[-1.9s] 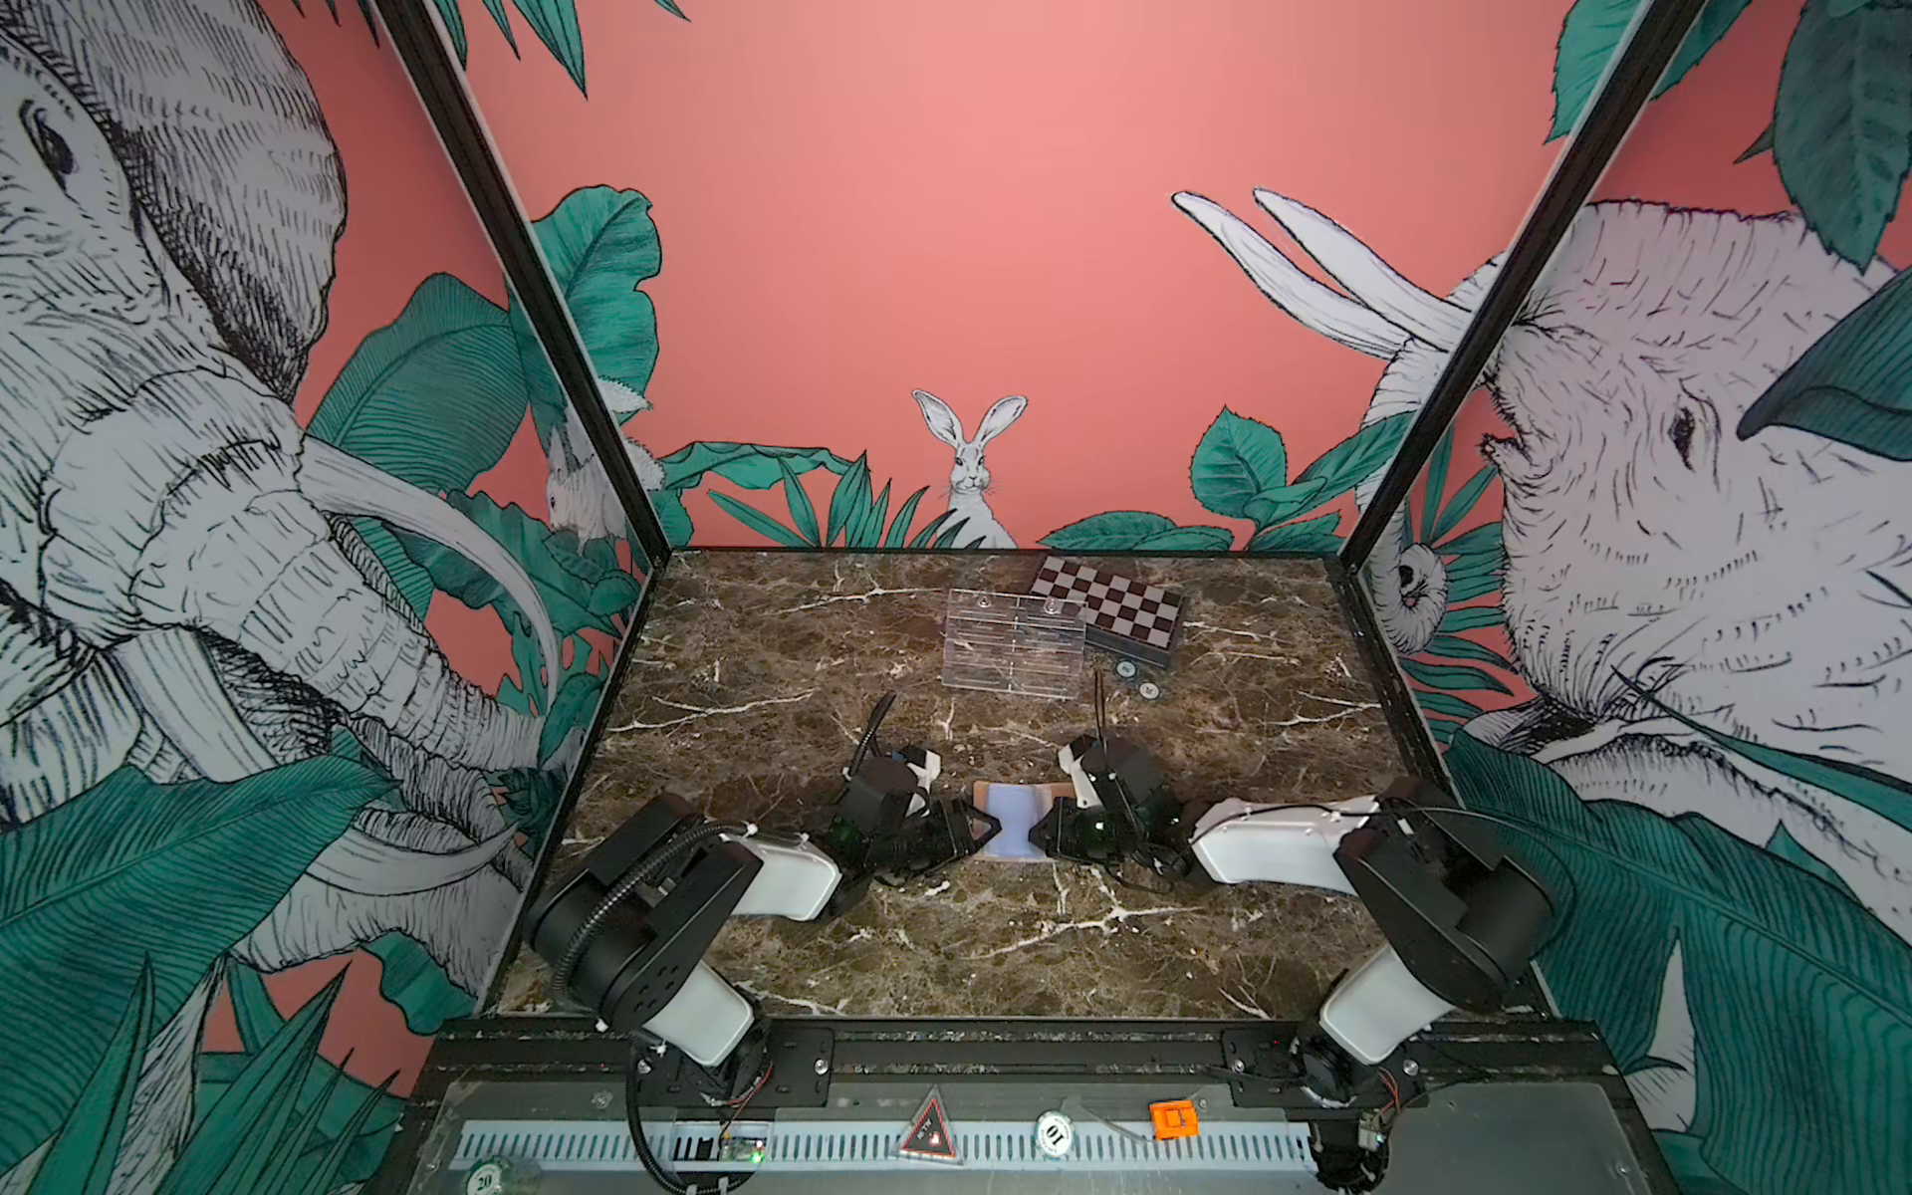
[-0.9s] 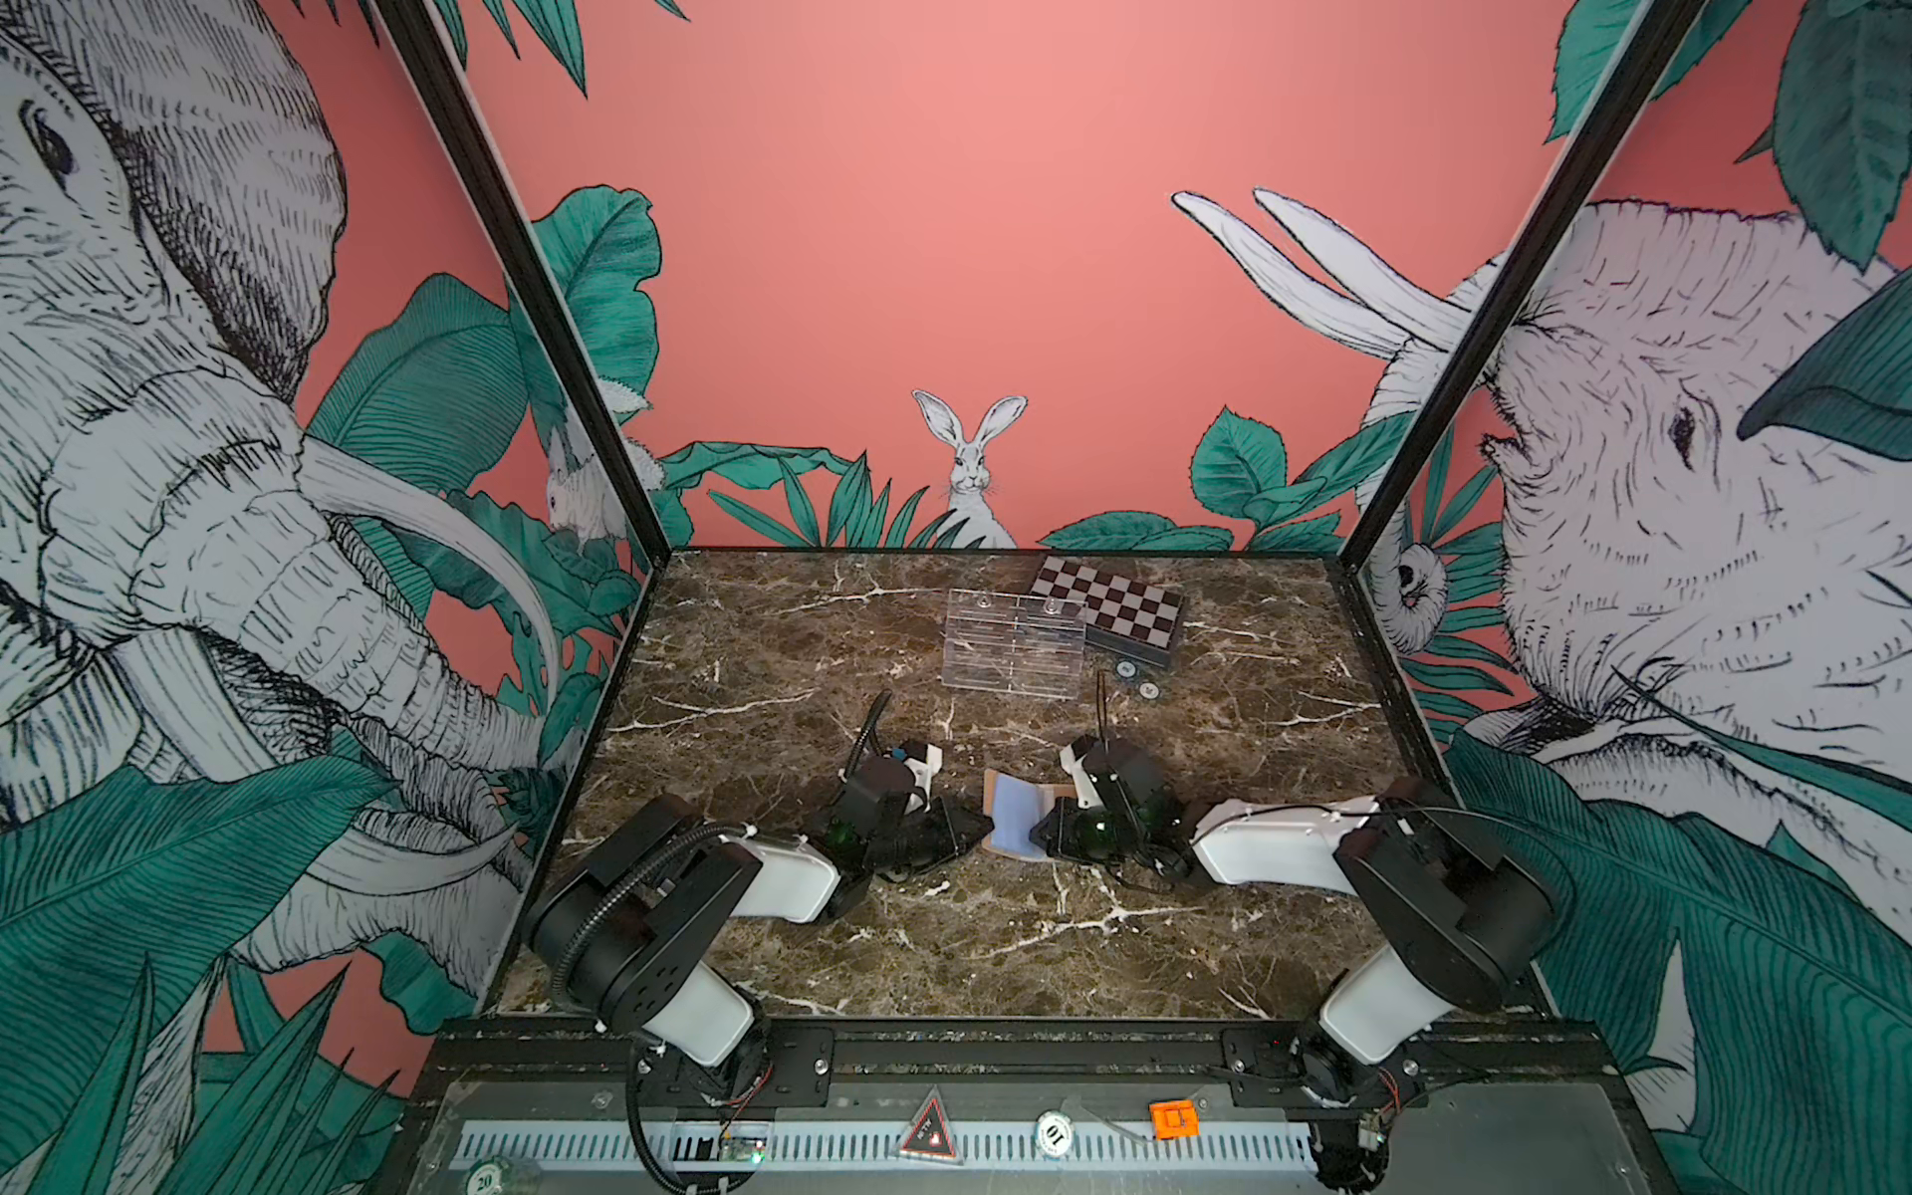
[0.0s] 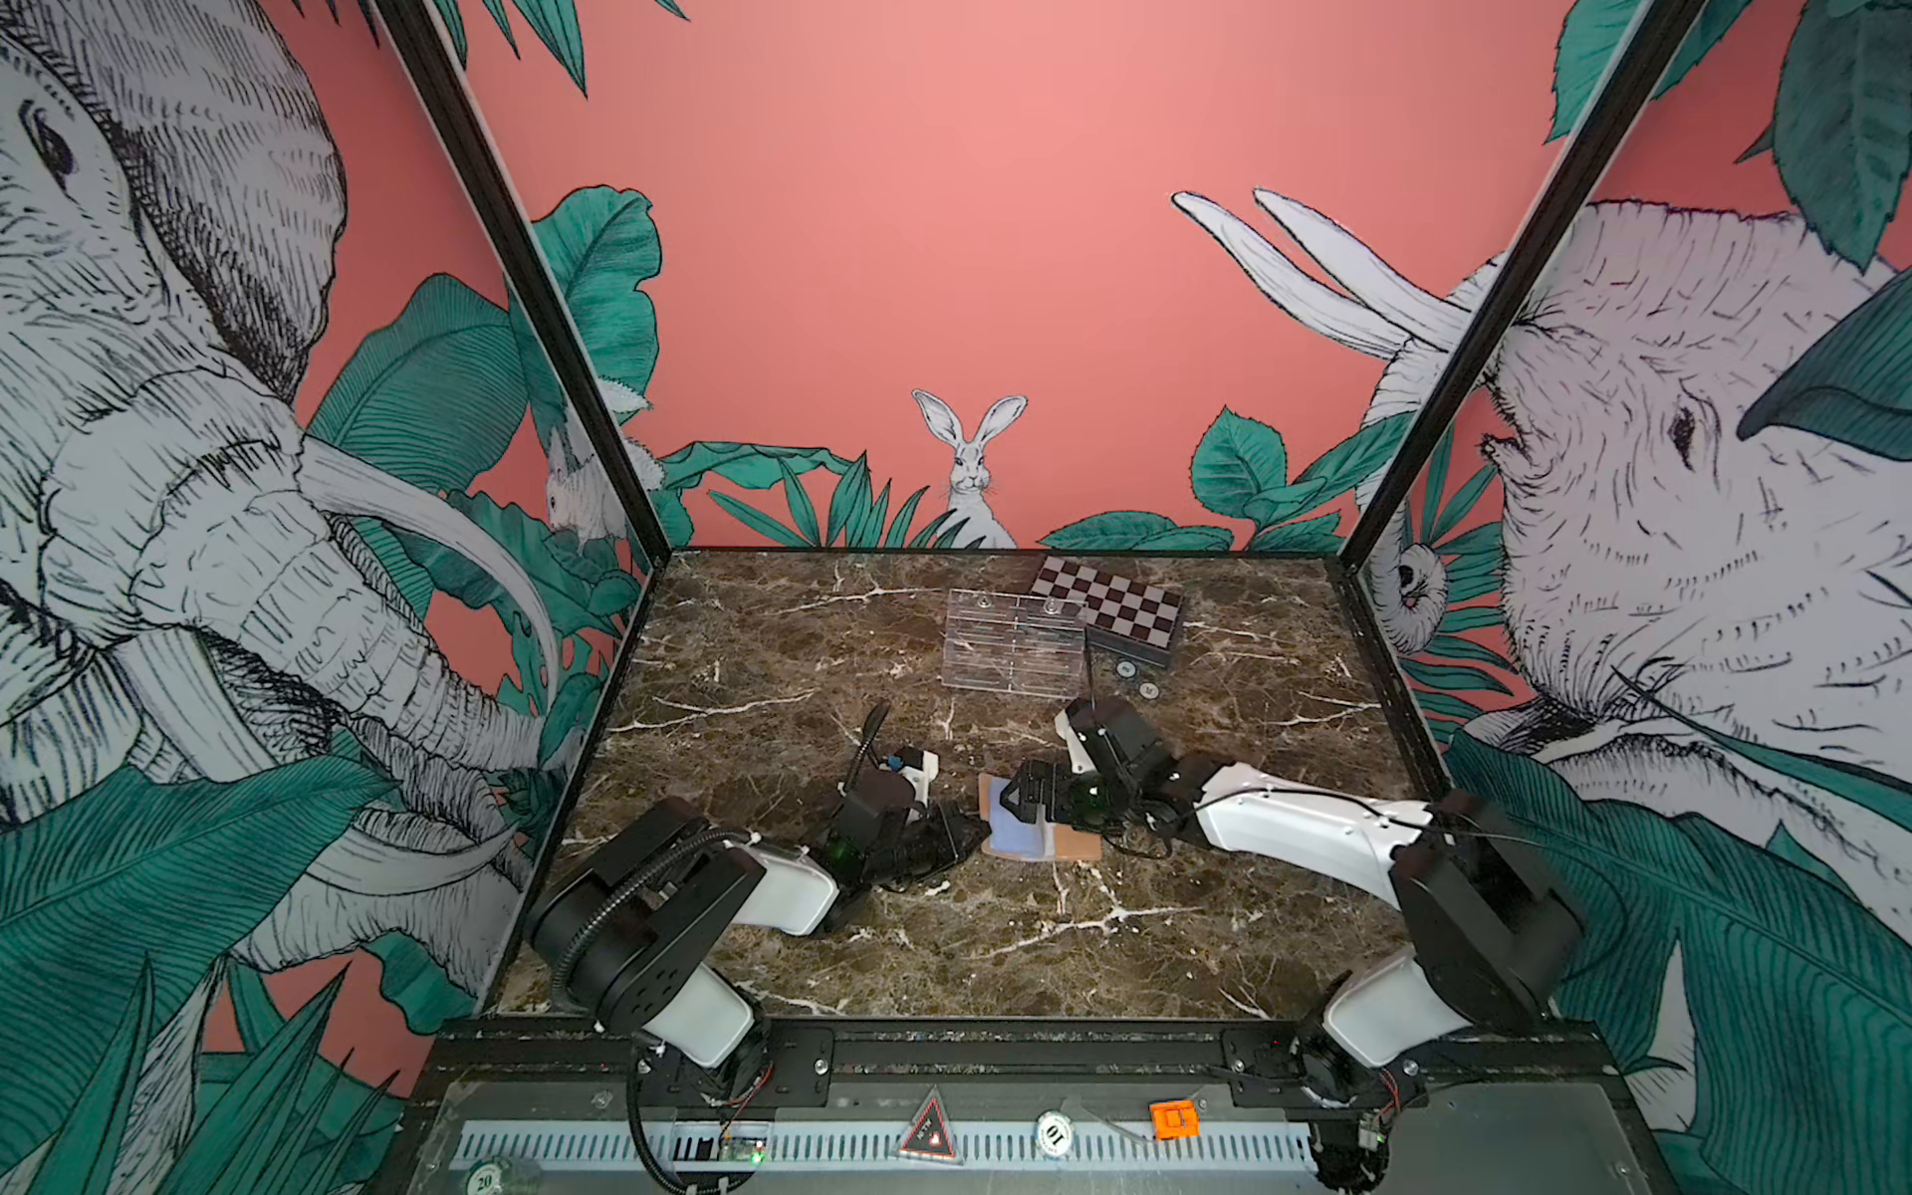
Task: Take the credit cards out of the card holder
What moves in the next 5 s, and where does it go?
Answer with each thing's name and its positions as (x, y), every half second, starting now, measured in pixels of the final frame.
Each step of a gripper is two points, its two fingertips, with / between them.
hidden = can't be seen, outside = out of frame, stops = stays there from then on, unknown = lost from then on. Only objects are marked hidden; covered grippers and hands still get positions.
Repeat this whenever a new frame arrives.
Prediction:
robot's right gripper: (1003, 799)/(1063, 810) (1000, 811)/(1059, 820) (1006, 813)/(1055, 817) (1015, 814)/(1049, 818) (1019, 815)/(1048, 818) (1020, 814)/(1048, 817) (1061, 810)/(1102, 813) (1038, 796)/(1103, 798) (1012, 823)/(1076, 821) stops

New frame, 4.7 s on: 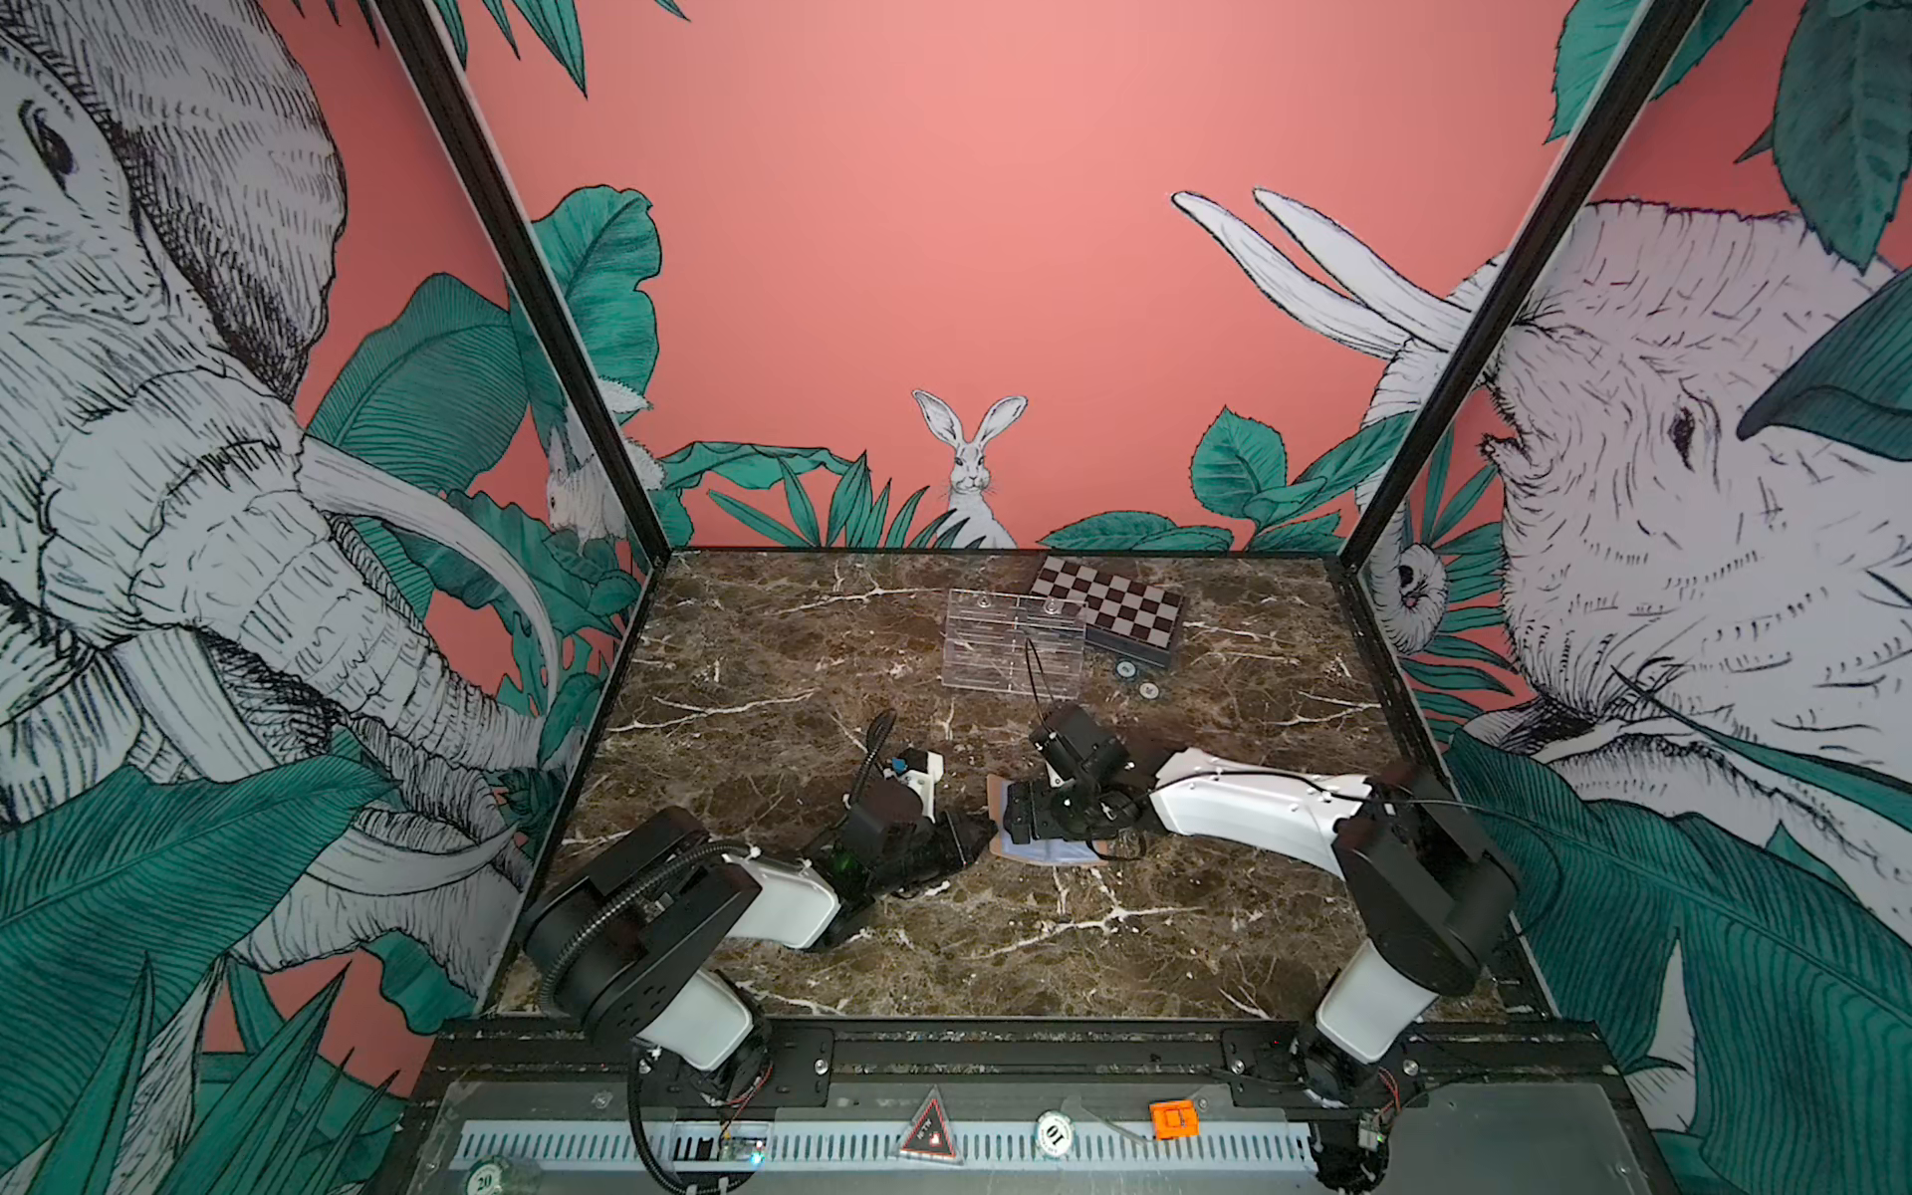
robot's right gripper: (1007, 823)/(1067, 820) (1019, 823)/(1070, 822) (1052, 818)/(1095, 820) (1086, 798)/(1133, 805) (1015, 825)/(1070, 823) (1011, 832)/(1065, 830) (1021, 830)/(1061, 829) (1032, 826)/(1078, 826) (1005, 823)/(1055, 822) (1010, 830)/(1055, 829) (1023, 832)/(1059, 831)

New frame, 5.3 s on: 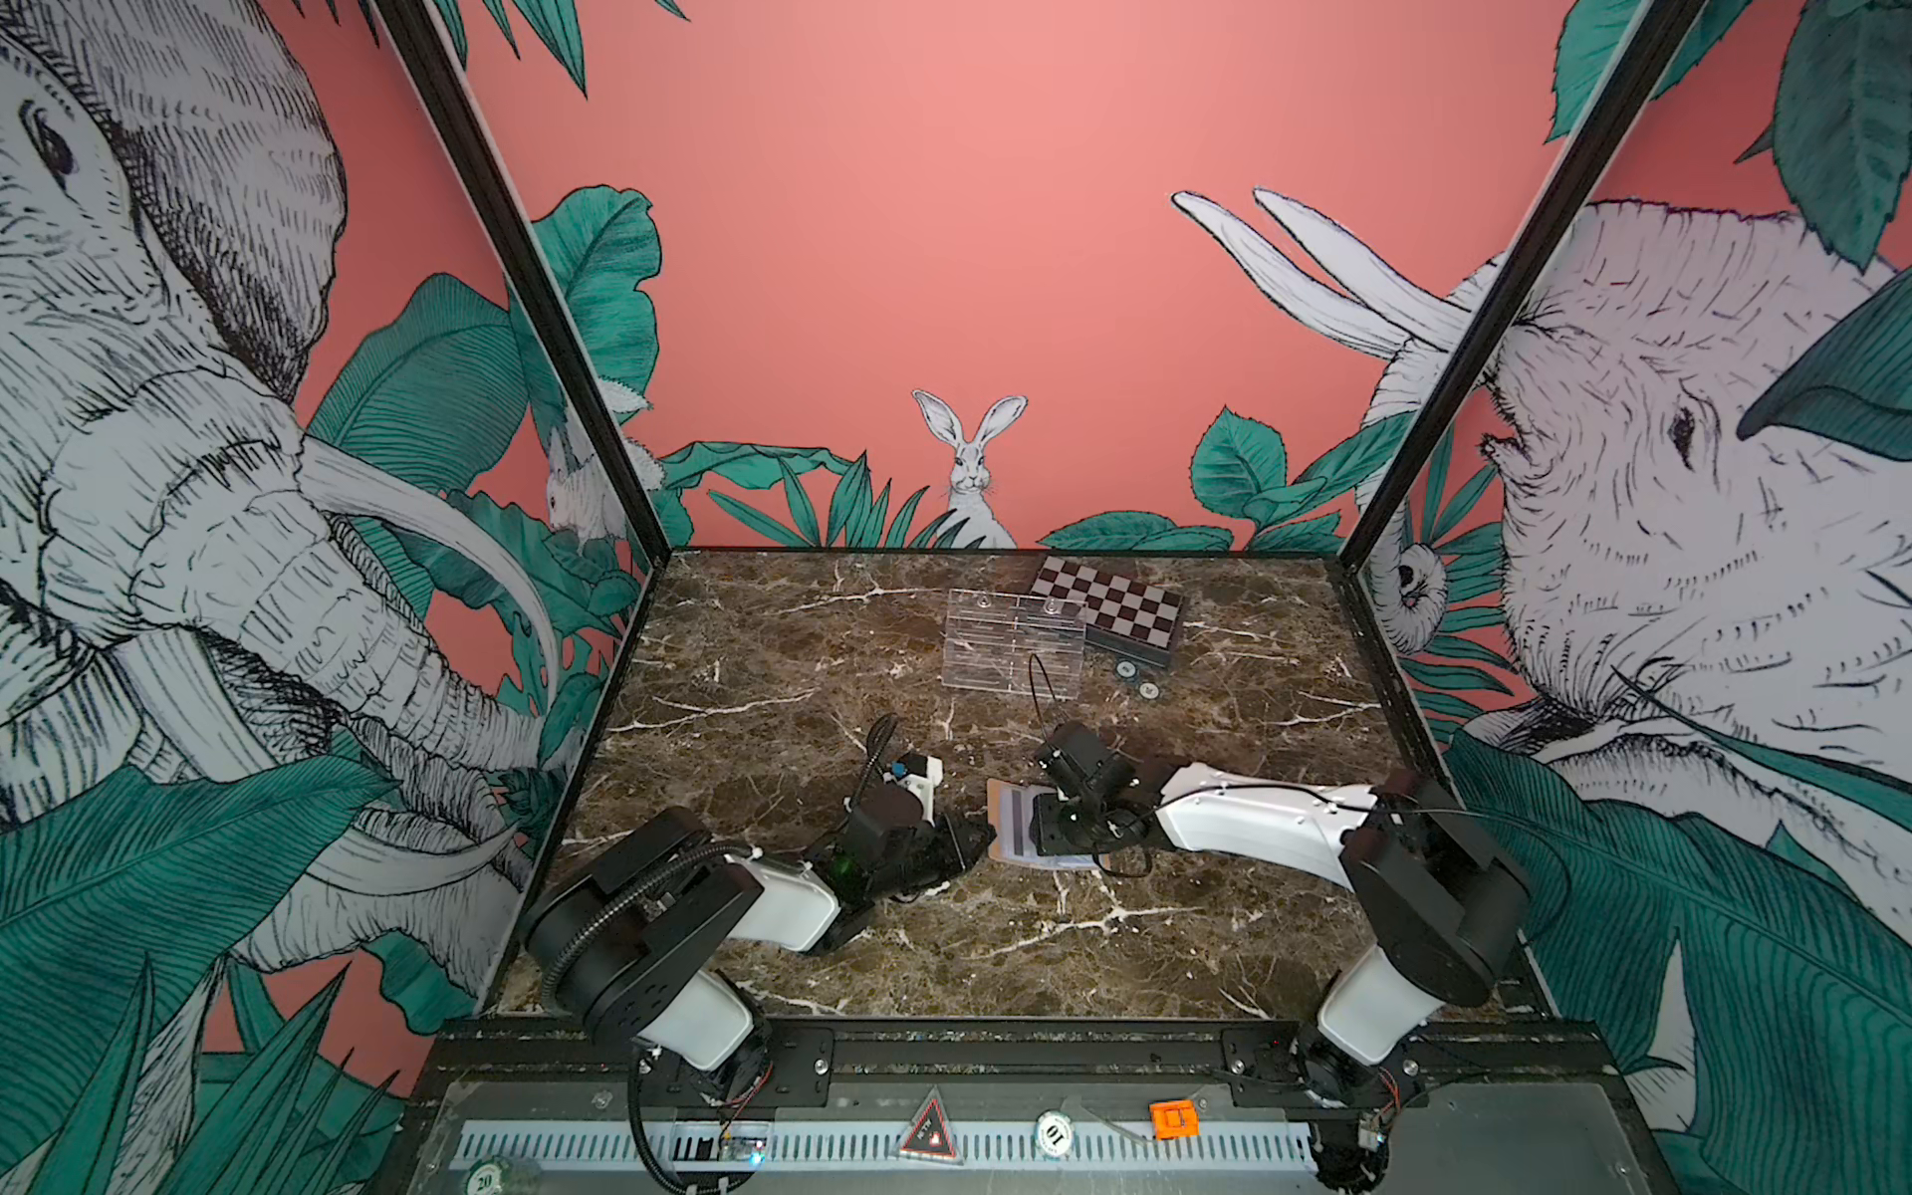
robot's right gripper: (1034, 831)/(1066, 830) (1089, 803)/(1129, 810) (1013, 823)/(1071, 820) (1007, 835)/(1065, 830) (1010, 838)/(1062, 834) (1018, 834)/(1061, 830) (1033, 820)/(1078, 816) (1013, 834)/(1062, 829) (1007, 837)/(1057, 832) (1016, 834)/(1054, 830) (1029, 824)/(1066, 820)

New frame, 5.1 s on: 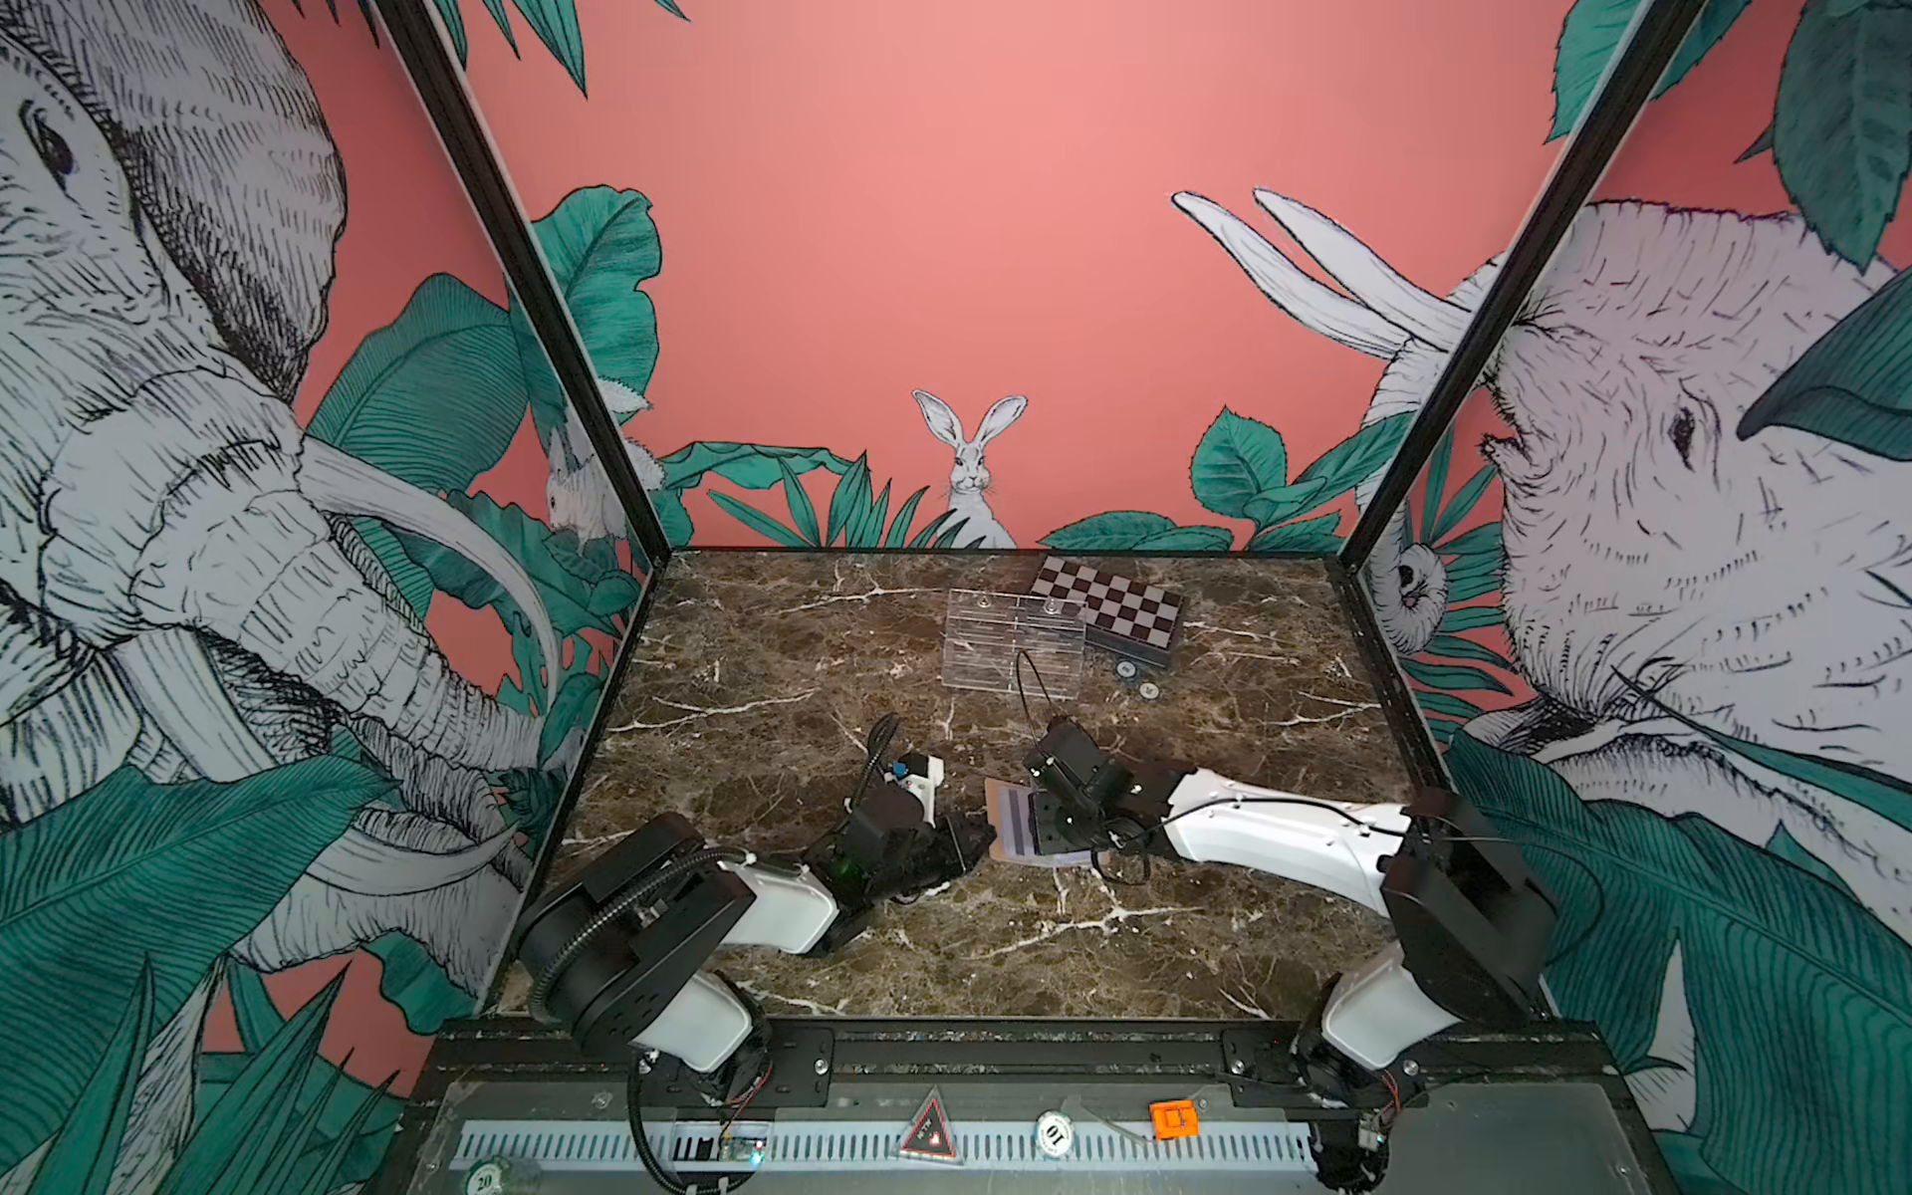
robot's left gripper: (993, 834)/(995, 834) (991, 836)/(993, 836) (967, 838)/(1000, 828) (970, 788)/(1011, 781) (1015, 819)/(1041, 810) (1028, 830)/(1048, 821) (1027, 837)/(1045, 828) (1026, 840)/(1044, 831) (1031, 840)/(1040, 834) stops
robot's right gripper: (1033, 822)/(1070, 818) (1057, 822)/(1094, 819) (1077, 822)/(1118, 822) (1089, 804)/(1121, 811) (1089, 809)/(1091, 810) (1080, 818)/(1082, 819) stops

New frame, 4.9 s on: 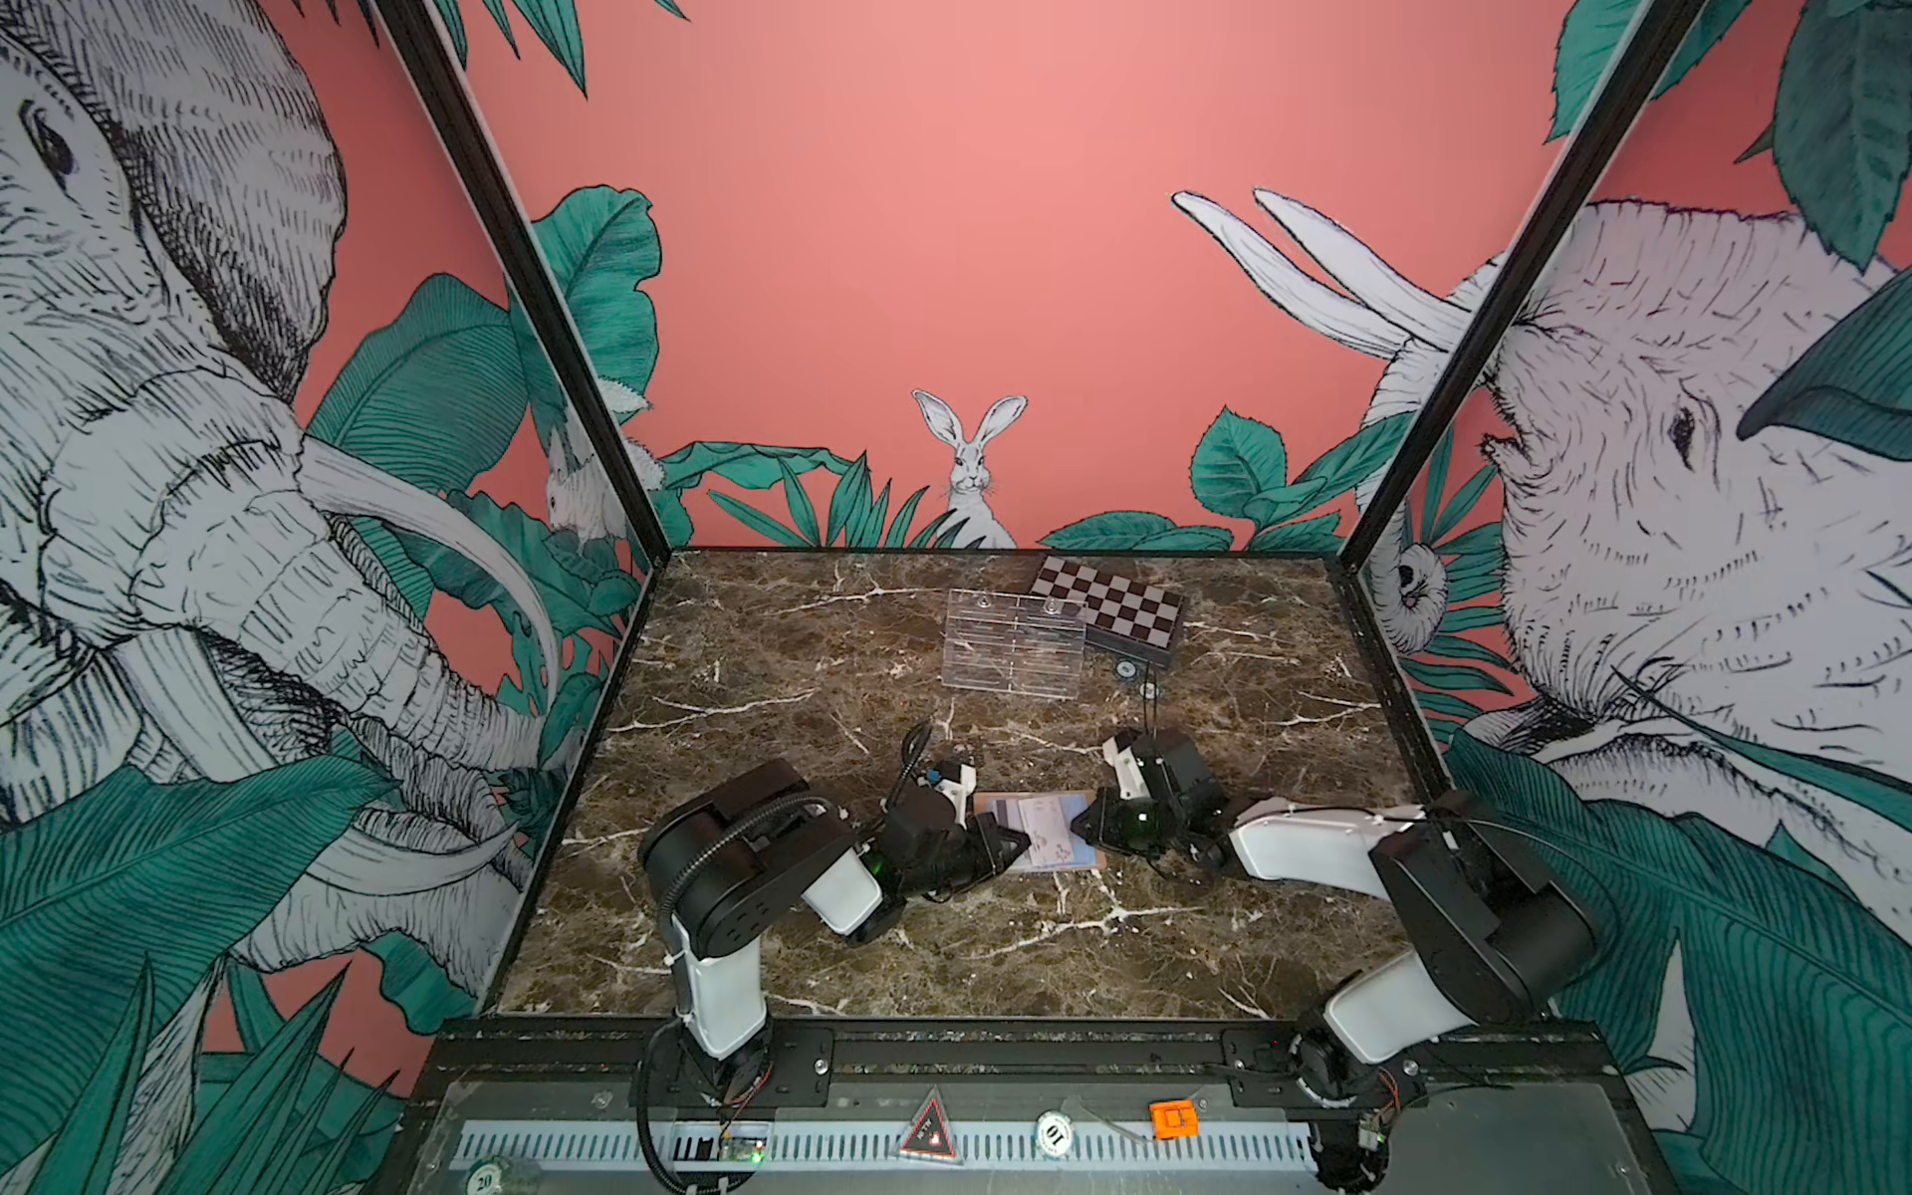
pale pink credit card: (1046, 831) (1043, 831) (1046, 831) (1046, 831) (1040, 831) (1039, 831) (1037, 831) (1022, 828) (1015, 815) (1013, 775) (1031, 727)
robot's left gripper: (1028, 844)/(1029, 843) (1024, 843)/(1035, 837) (1032, 840)/(1039, 836) (1036, 838)/(1037, 838) (1025, 845)/(1034, 840) (1027, 844)/(1036, 838) (1031, 843)/(1032, 842) (1013, 835)/(1014, 834) (1001, 820)/(1002, 820) (999, 787)/(1000, 786) (1023, 729)/(1023, 728)
robot's right gripper: (1072, 827)/(1074, 828) (1072, 827)/(1074, 828) (1071, 828)/(1073, 828) (1070, 828)/(1072, 829) (1070, 830)/(1072, 831) (1069, 831)/(1071, 831) (1068, 831)/(1070, 831) (1070, 832)/(1072, 832) (1066, 813)/(1072, 814) (1068, 759)/(1105, 767) (1073, 677)/(1095, 691)

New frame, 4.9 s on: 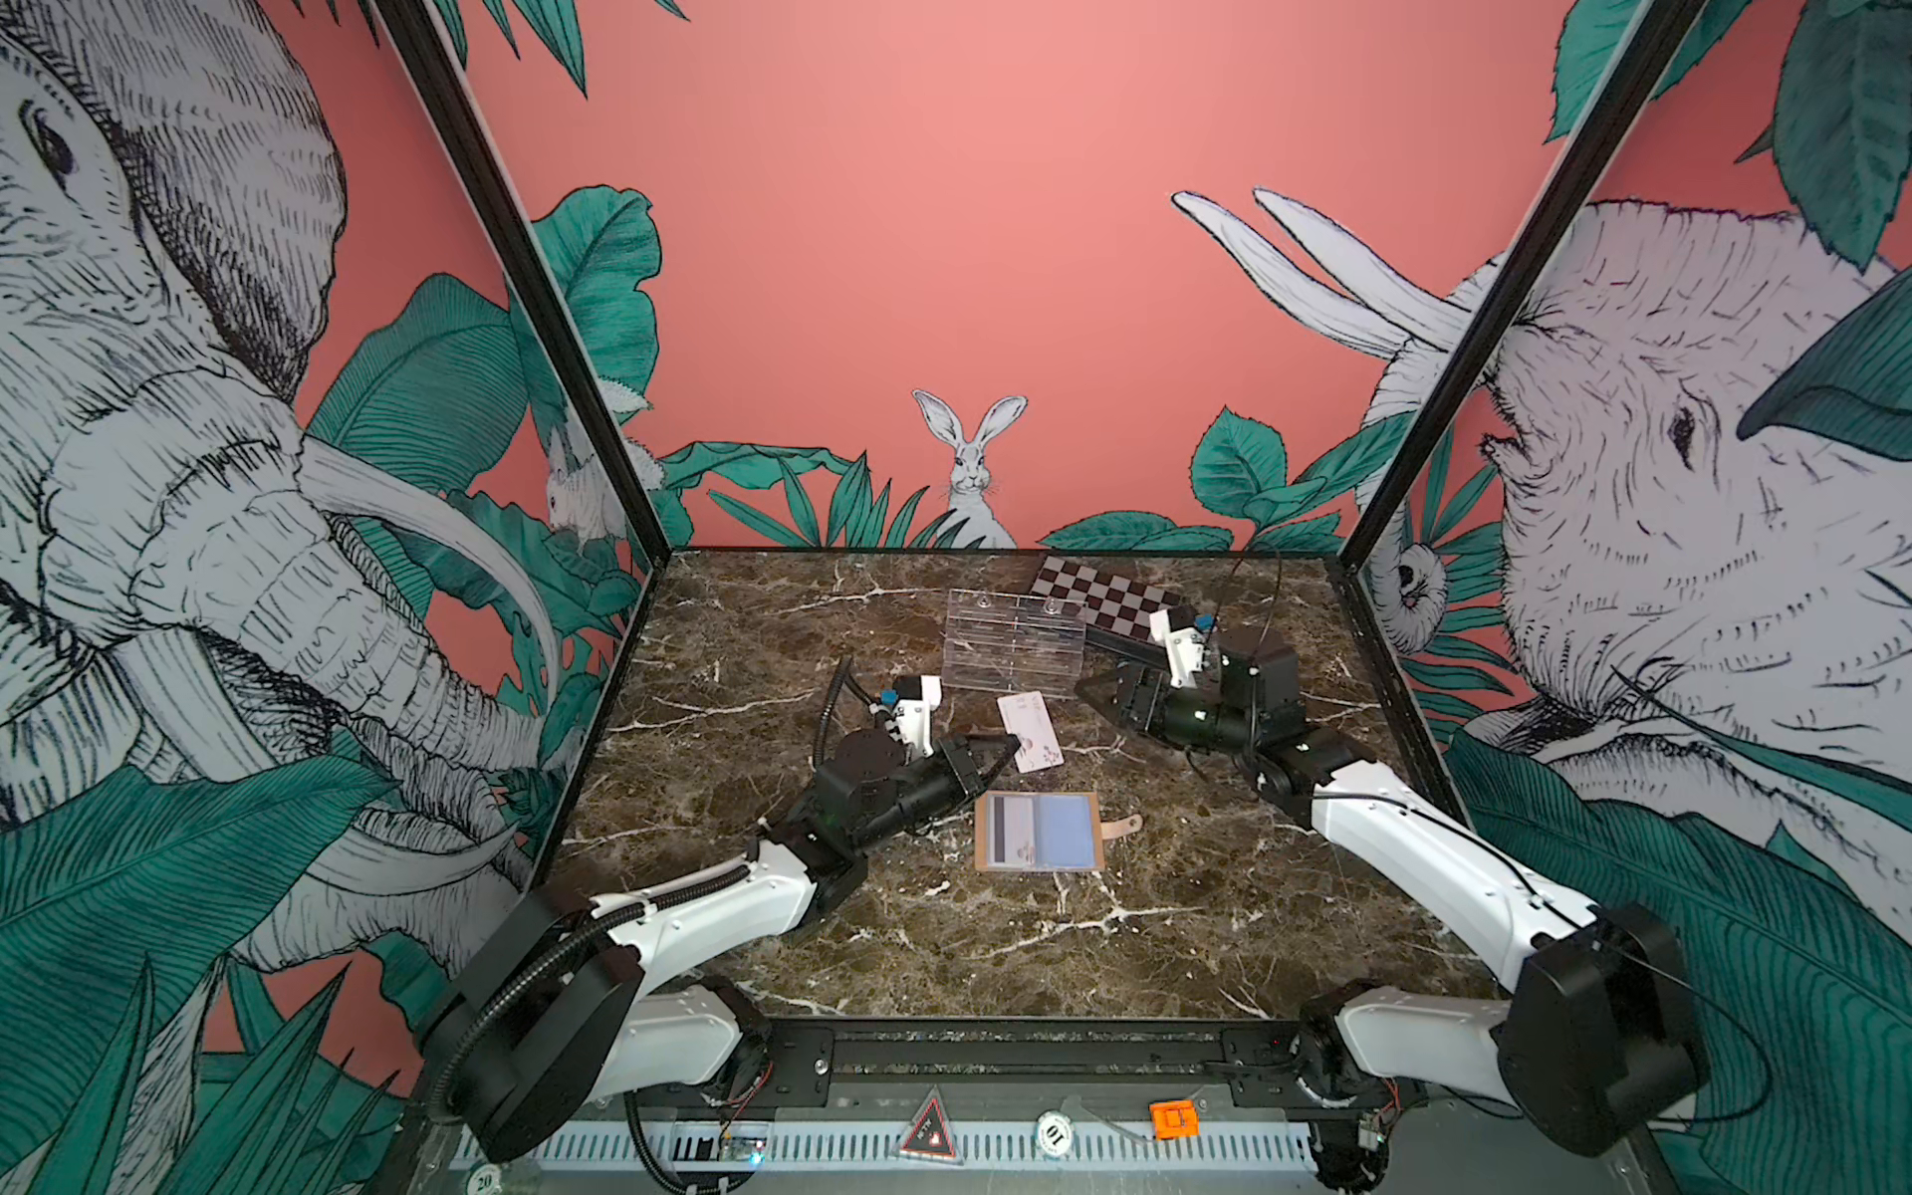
pale pink credit card: (1028, 732) (1045, 707) (1051, 700) (1064, 701) (1098, 687) (1107, 654) (1091, 606) (1079, 606) (1067, 606) stops
robot's left gripper: (1017, 742)/(1017, 741) (1033, 714)/(1033, 713) (1036, 714)/(1037, 713) (1023, 729)/(1036, 709) (927, 693)/(980, 691) (879, 697)/(951, 716) (882, 712)/(954, 738) stops
robot's right gripper: (1076, 688)/(1102, 702) (1067, 673)/(1075, 682) (1056, 688)/(1058, 692) (1065, 698)/(1066, 699) (1107, 681)/(1109, 681) (1123, 662)/(1125, 661) (1082, 598)/(1083, 596) (1055, 589)/(1055, 587) stops

